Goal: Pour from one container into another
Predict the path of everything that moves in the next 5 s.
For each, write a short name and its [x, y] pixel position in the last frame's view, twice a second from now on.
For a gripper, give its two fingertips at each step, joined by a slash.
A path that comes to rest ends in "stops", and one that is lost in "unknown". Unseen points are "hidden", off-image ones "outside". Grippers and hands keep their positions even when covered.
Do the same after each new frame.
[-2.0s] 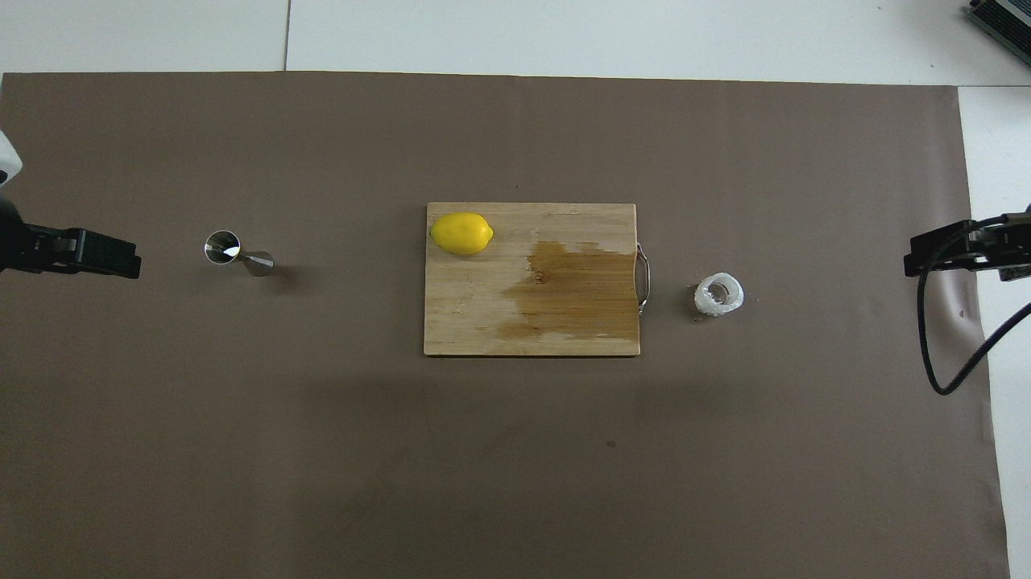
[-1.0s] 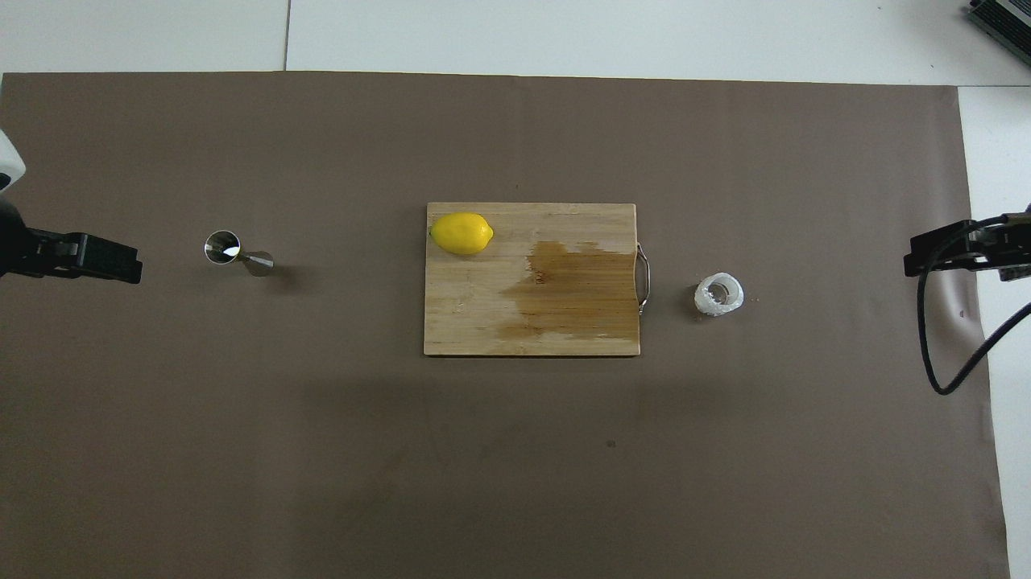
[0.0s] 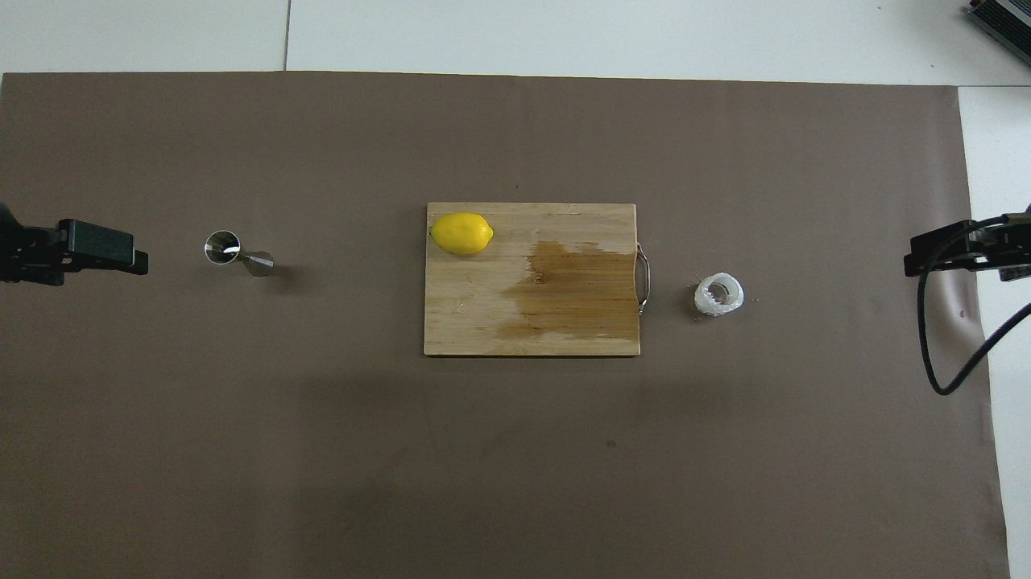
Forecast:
robot's left gripper: [140, 258]/[64, 277] [170, 243]/[128, 297] [173, 222]/[182, 290] [172, 217]/[211, 268] [200, 223]/[240, 266] [204, 224]/[244, 265] [204, 227]/[244, 267] [208, 228]/[244, 264] [212, 229]/[244, 261] stops

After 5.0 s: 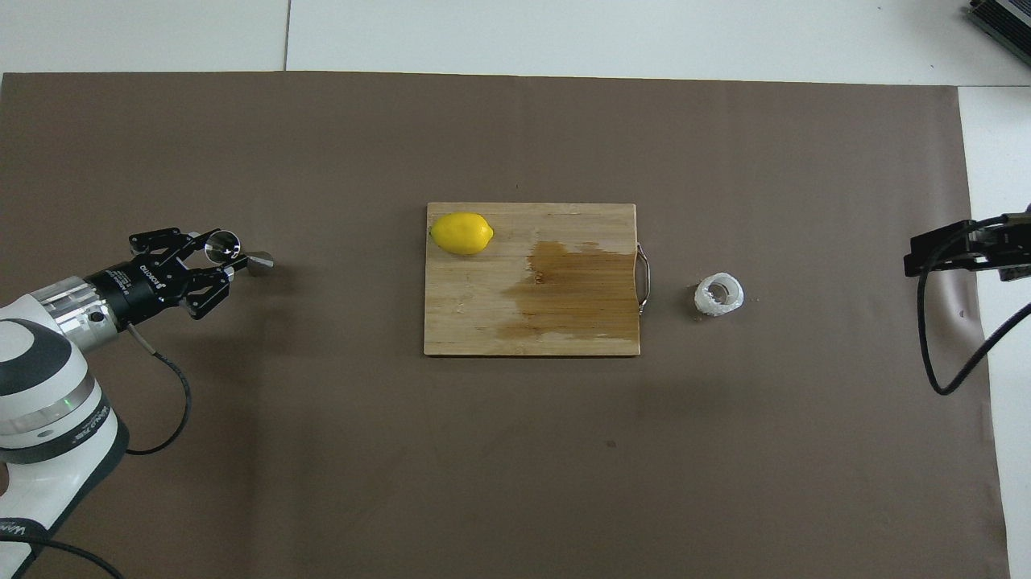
steel jigger: [237, 253] [237, 252] [255, 236] [328, 216] [425, 213] [499, 235] [563, 269] [573, 272] stops
robot's left gripper: [217, 232]/[241, 256] [218, 233]/[240, 254] [227, 215]/[249, 238] [329, 189]/[350, 216] [428, 193]/[452, 220] [500, 225]/[527, 249] [555, 255]/[581, 277] [563, 254]/[590, 275] [562, 255]/[588, 277] [553, 251]/[591, 282] [549, 229]/[600, 273]

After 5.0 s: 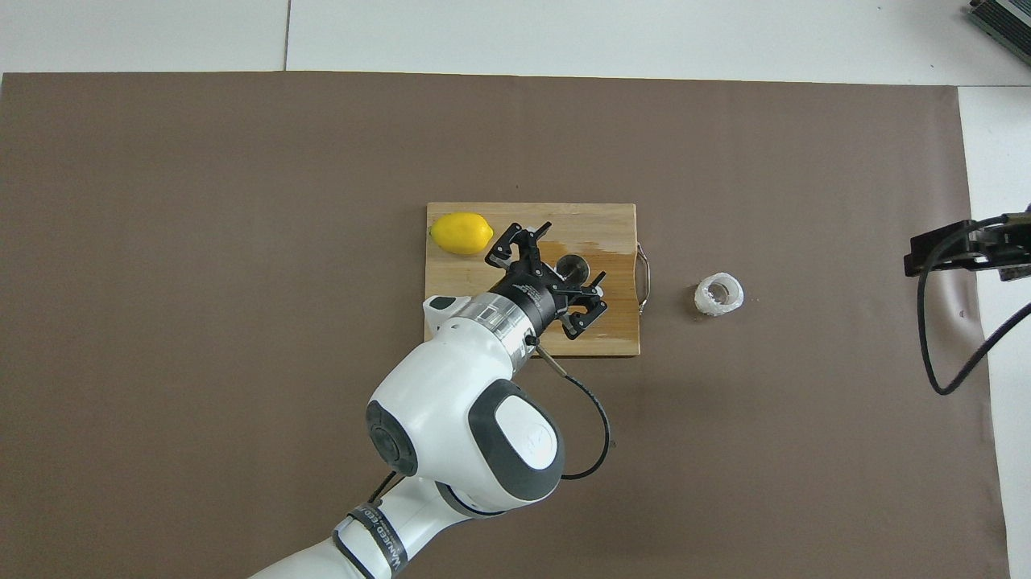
small clear cup: [719, 294] [719, 294] [719, 294] [719, 294] [719, 294] [719, 294] [719, 294] [719, 294] [719, 294] [718, 294] [697, 277]
robot's left gripper: [548, 226]/[598, 271] [503, 191]/[535, 249] [479, 184]/[499, 246] [422, 162]/[420, 228] [383, 173]/[355, 229] [356, 205]/[302, 238] [264, 222]/[199, 239] [188, 249]/[112, 259] [131, 248]/[43, 253] [131, 260]/[44, 264] [133, 280]/[44, 283]
robot's right gripper: [1002, 268]/[912, 264] [1019, 271]/[928, 265] [1002, 271]/[915, 279] [965, 249]/[907, 299] [904, 250]/[888, 314] [802, 238]/[803, 296] [741, 260]/[747, 313] [717, 264]/[720, 317] [704, 275]/[707, 327] [701, 285]/[702, 313] [692, 266]/[692, 294]

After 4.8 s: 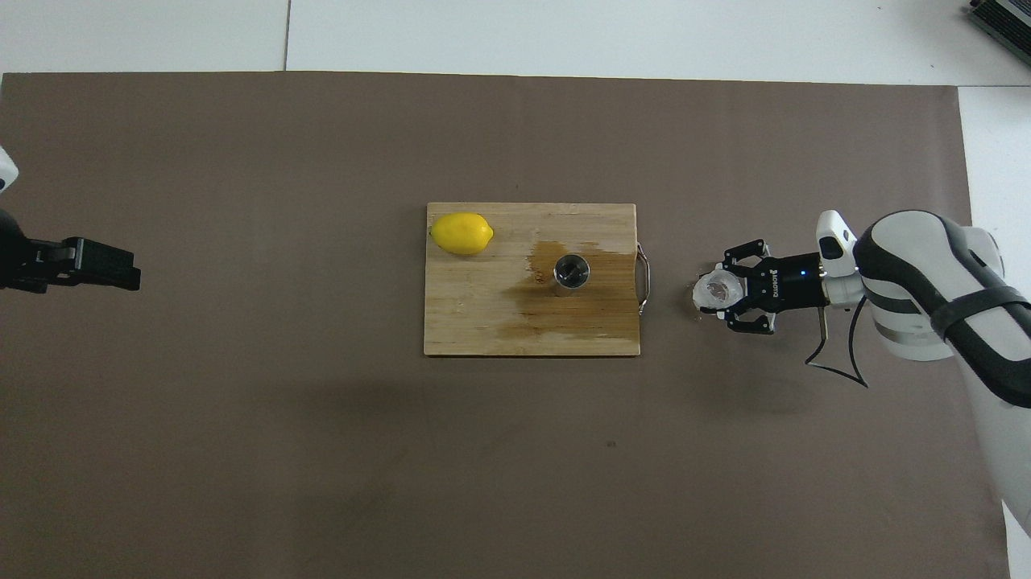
small clear cup: [717, 291] [676, 262] [635, 253] [619, 262] [612, 272] [607, 279] [602, 280] [598, 276] [601, 275] hidden hidden
robot's right gripper: [700, 281]/[701, 309] [665, 255]/[663, 284] [622, 249]/[613, 276] [627, 263]/[615, 290] [623, 273]/[612, 304] [620, 272]/[610, 305] [621, 274]/[612, 306] [622, 264]/[612, 297] stops

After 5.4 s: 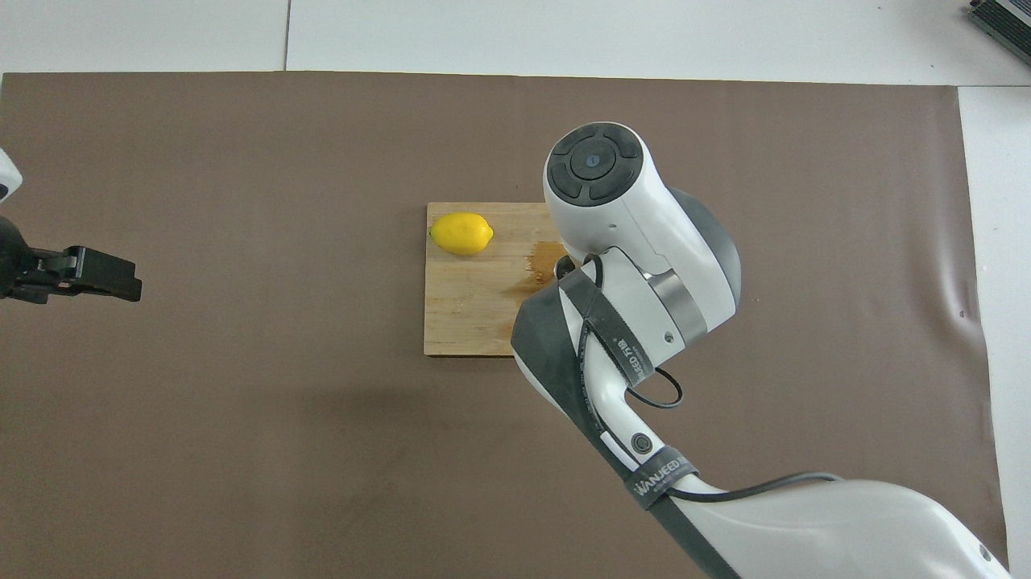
small clear cup: hidden hidden hidden hidden [620, 253] [664, 248] [704, 253] [728, 275] [753, 297] stops
robot's right gripper: [620, 263]/[610, 296] [619, 263]/[609, 297] [608, 258]/[596, 290] [609, 254]/[599, 285] [618, 250]/[612, 283] [670, 239]/[671, 272] [705, 254]/[707, 285] [725, 275]/[729, 305] [741, 278]/[745, 321] [763, 264]/[763, 320] [773, 270]/[750, 321]

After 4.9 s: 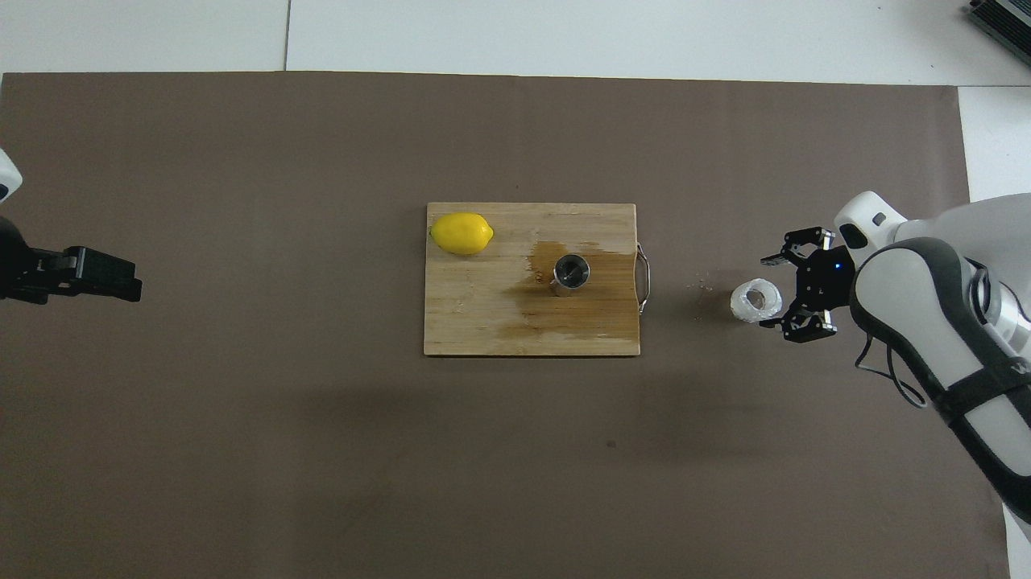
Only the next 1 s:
robot's right gripper: [768, 267]/[751, 321] [813, 296]/[762, 324] [932, 287]/[853, 285]

